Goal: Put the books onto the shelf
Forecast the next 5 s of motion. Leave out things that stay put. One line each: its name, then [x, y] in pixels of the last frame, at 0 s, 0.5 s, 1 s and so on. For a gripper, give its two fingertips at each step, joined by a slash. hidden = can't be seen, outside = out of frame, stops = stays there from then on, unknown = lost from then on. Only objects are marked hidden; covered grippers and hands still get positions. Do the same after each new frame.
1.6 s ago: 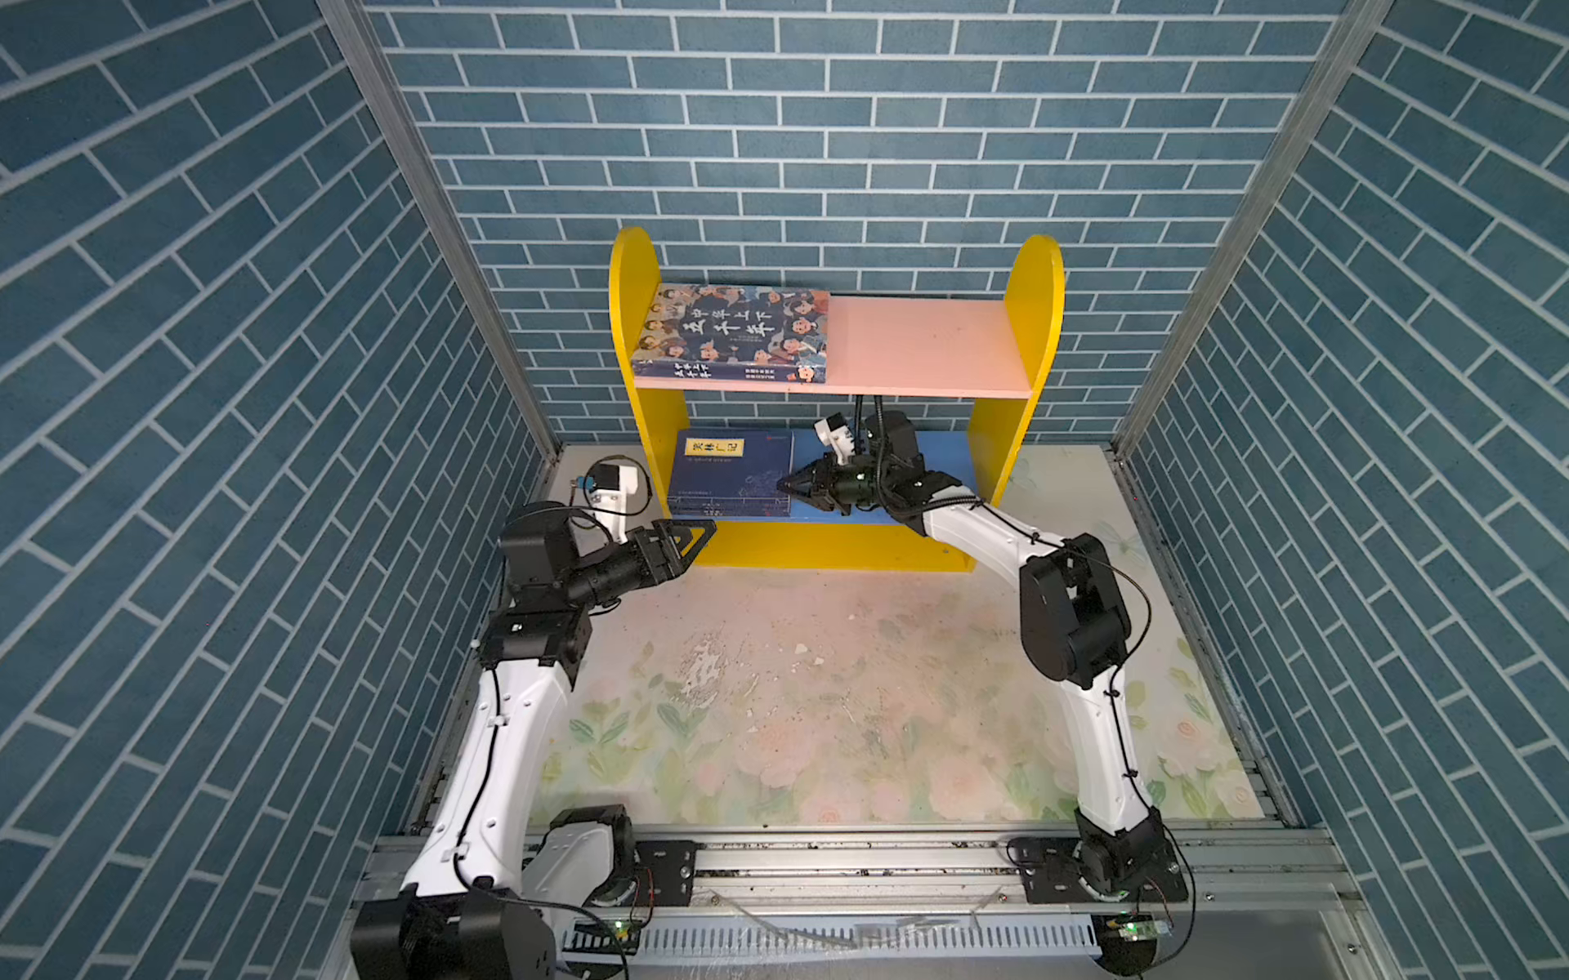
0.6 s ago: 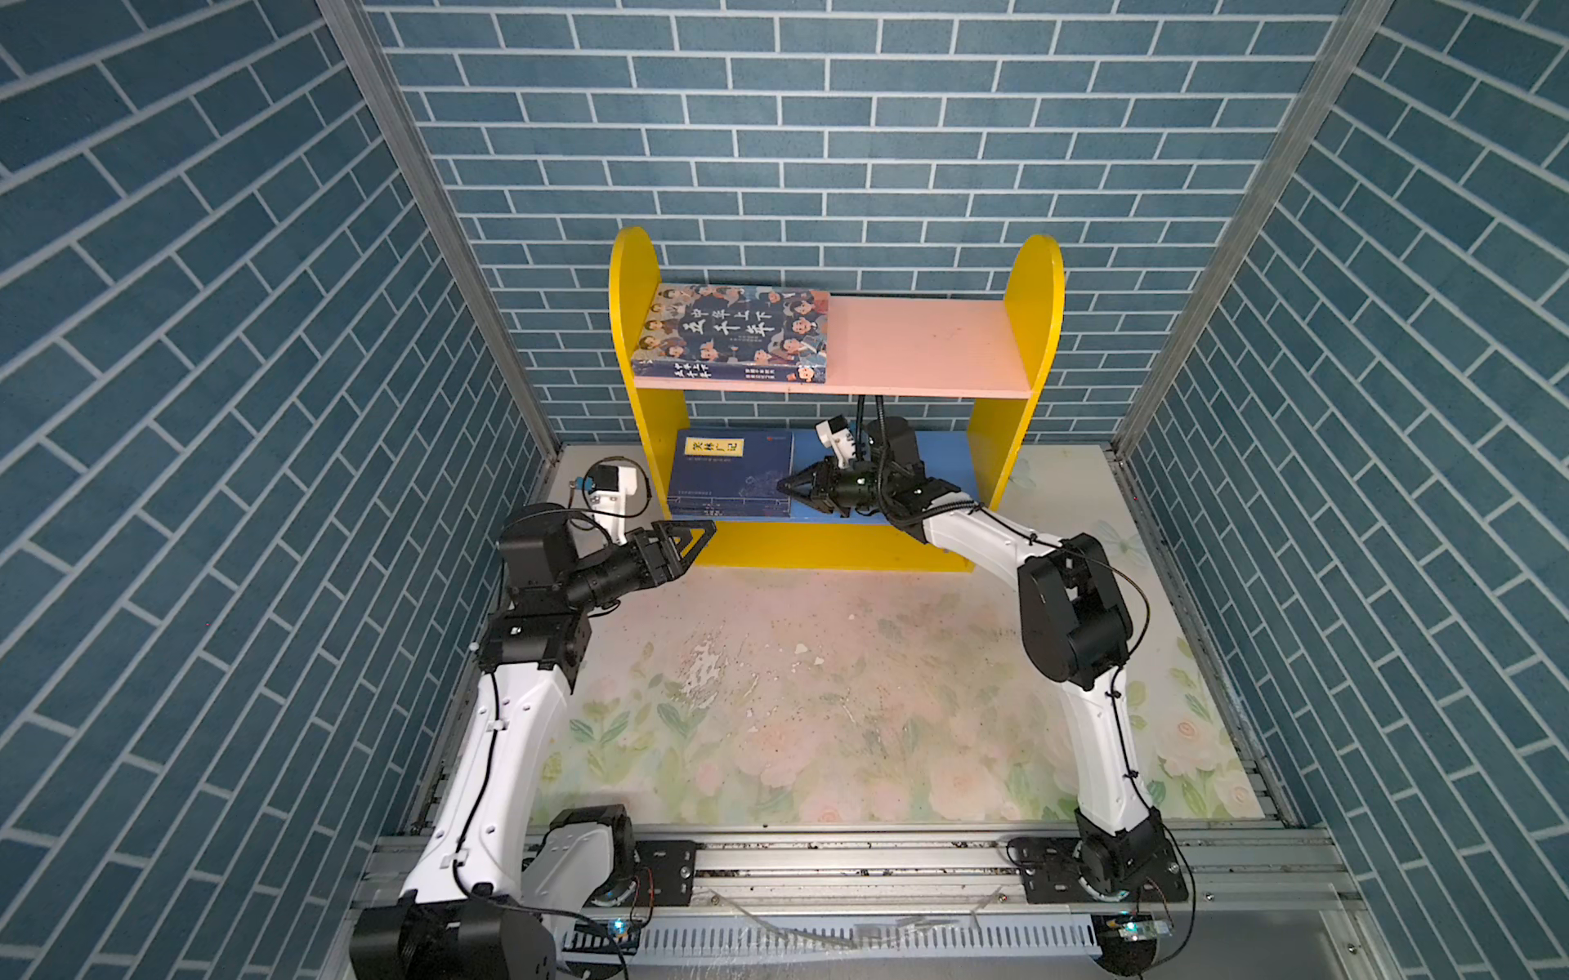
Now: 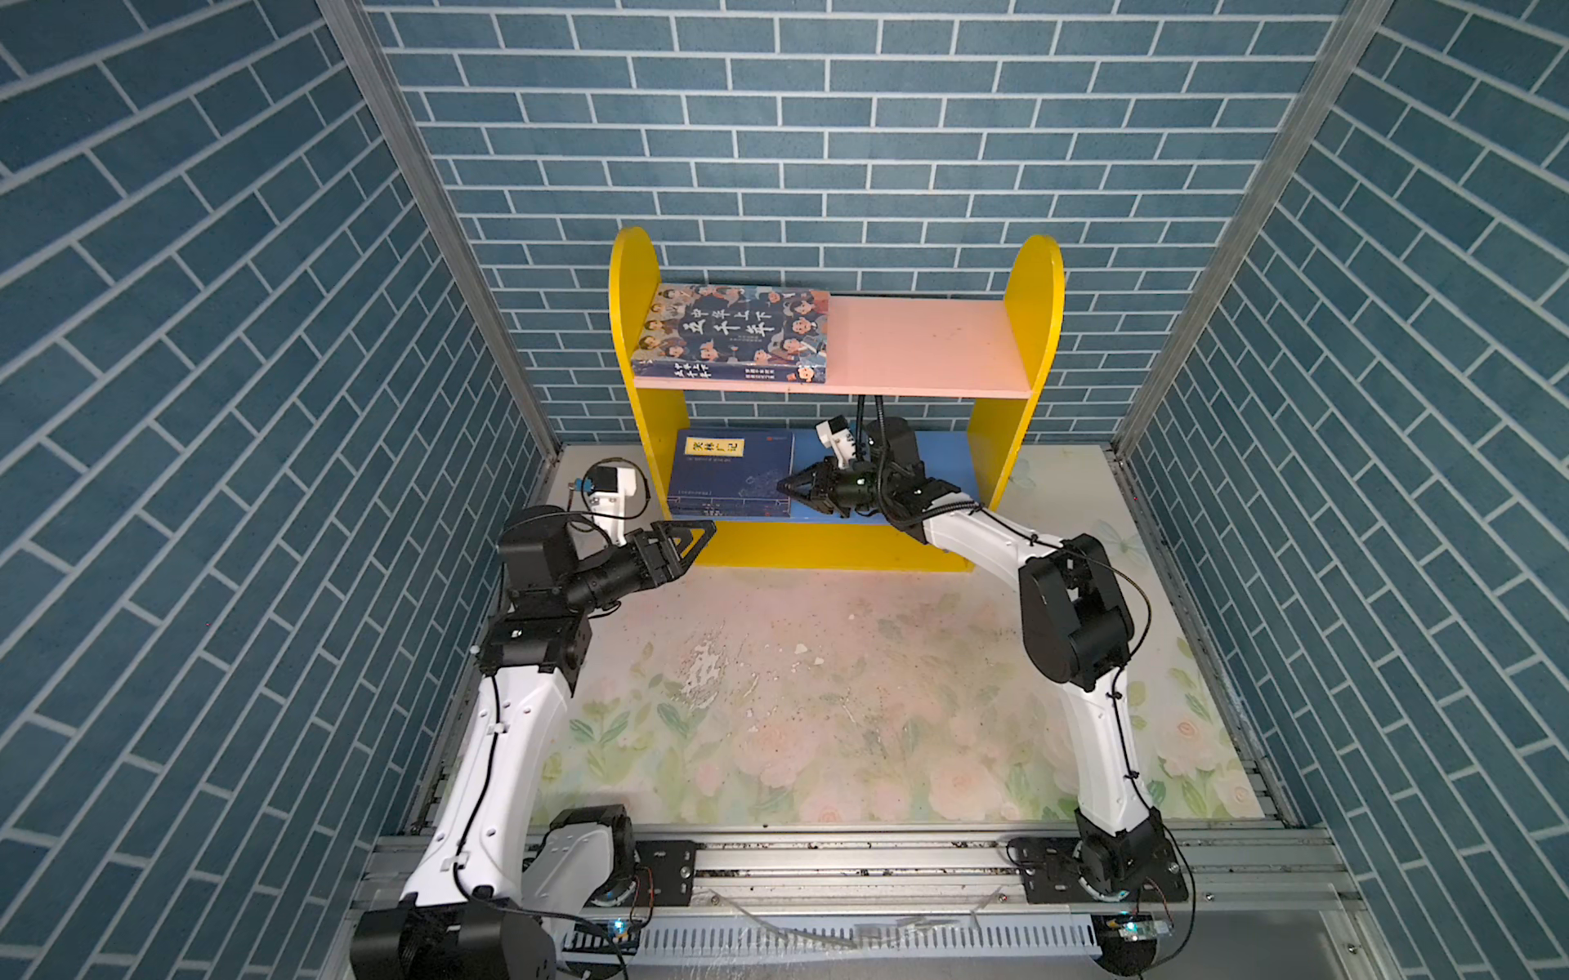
robot's left gripper: [691, 533]/[713, 526] [692, 532]/[713, 525] [692, 532]/[713, 525] [691, 532]/[713, 525] [675, 533]/[703, 534] [643, 541]/[671, 541] [641, 524]/[667, 525] [646, 513]/[670, 514] stops
robot's right gripper: [777, 488]/[779, 490] [775, 487]/[783, 493] [784, 490]/[792, 494] [786, 488]/[789, 490] [788, 491]/[795, 494] [802, 513]/[806, 514] [789, 527]/[791, 528] [783, 526]/[785, 526] [774, 525]/[776, 526] stops

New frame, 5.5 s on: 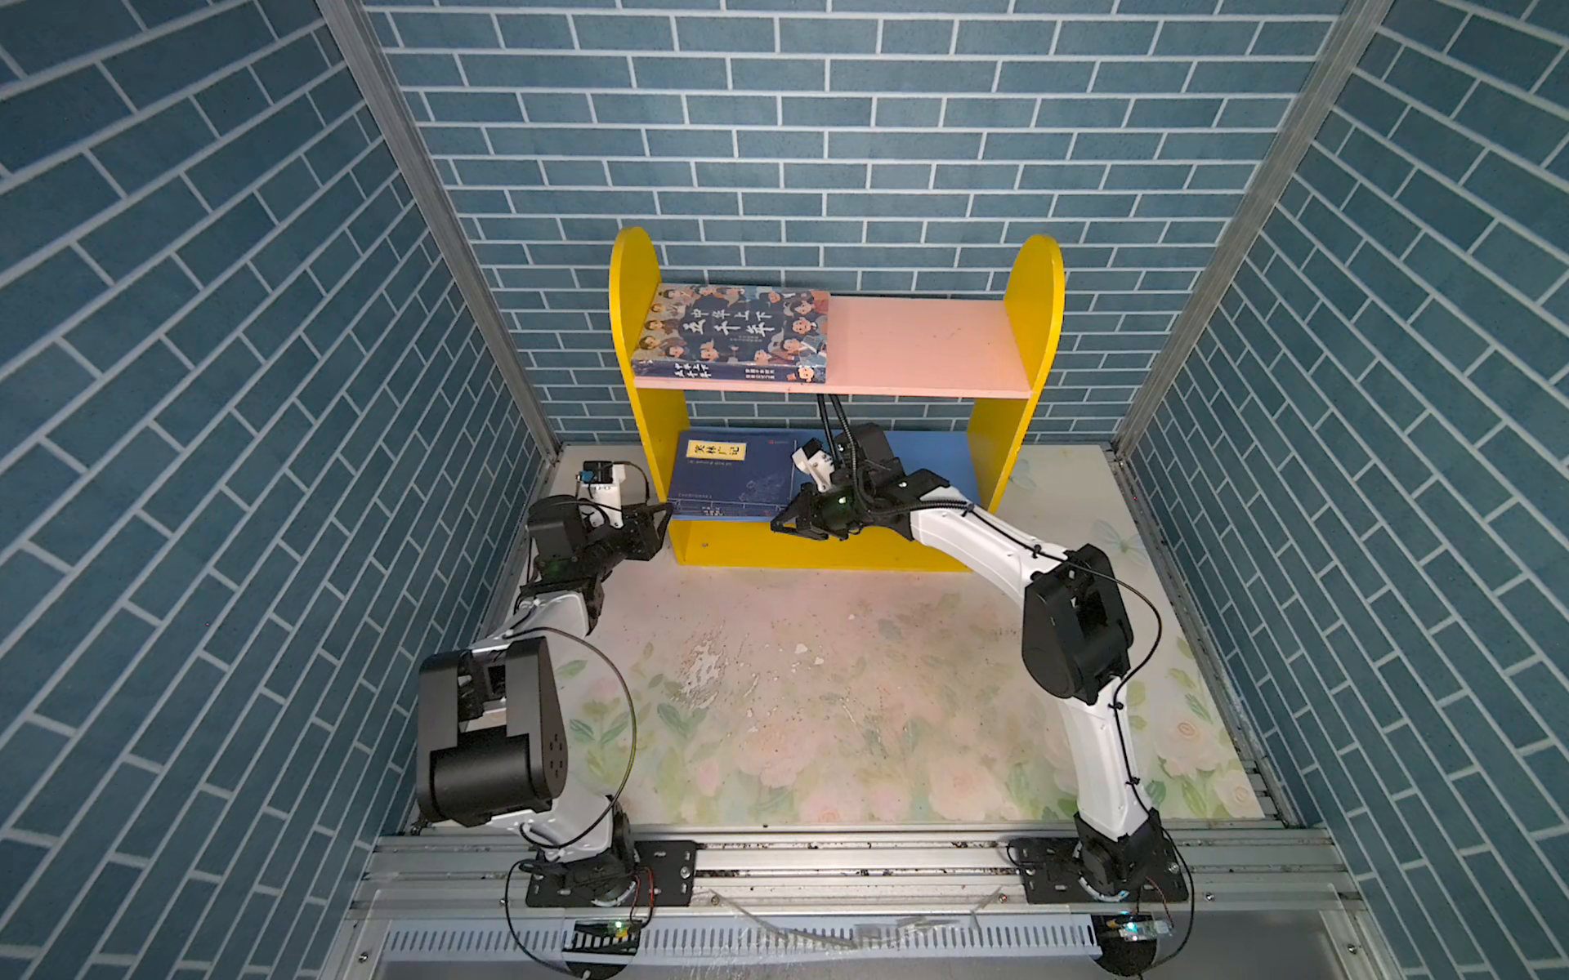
robot's left gripper: [647, 506]/[670, 507] [647, 505]/[670, 506] [647, 505]/[670, 505] [643, 502]/[669, 504] [638, 516]/[669, 519] [636, 576]/[688, 585] [641, 613]/[692, 618] [628, 589]/[681, 592] [619, 575]/[674, 582] [621, 590]/[677, 594] [619, 576]/[676, 581]
robot's right gripper: [770, 526]/[772, 527] [768, 525]/[770, 525] [767, 524]/[770, 525] [770, 534]/[777, 536] [790, 554]/[801, 557] [844, 609]/[886, 601] [982, 572]/[1044, 575] [1068, 588]/[1132, 606] [1080, 594]/[1139, 615] [1060, 571]/[1117, 584] [1058, 590]/[1115, 604]

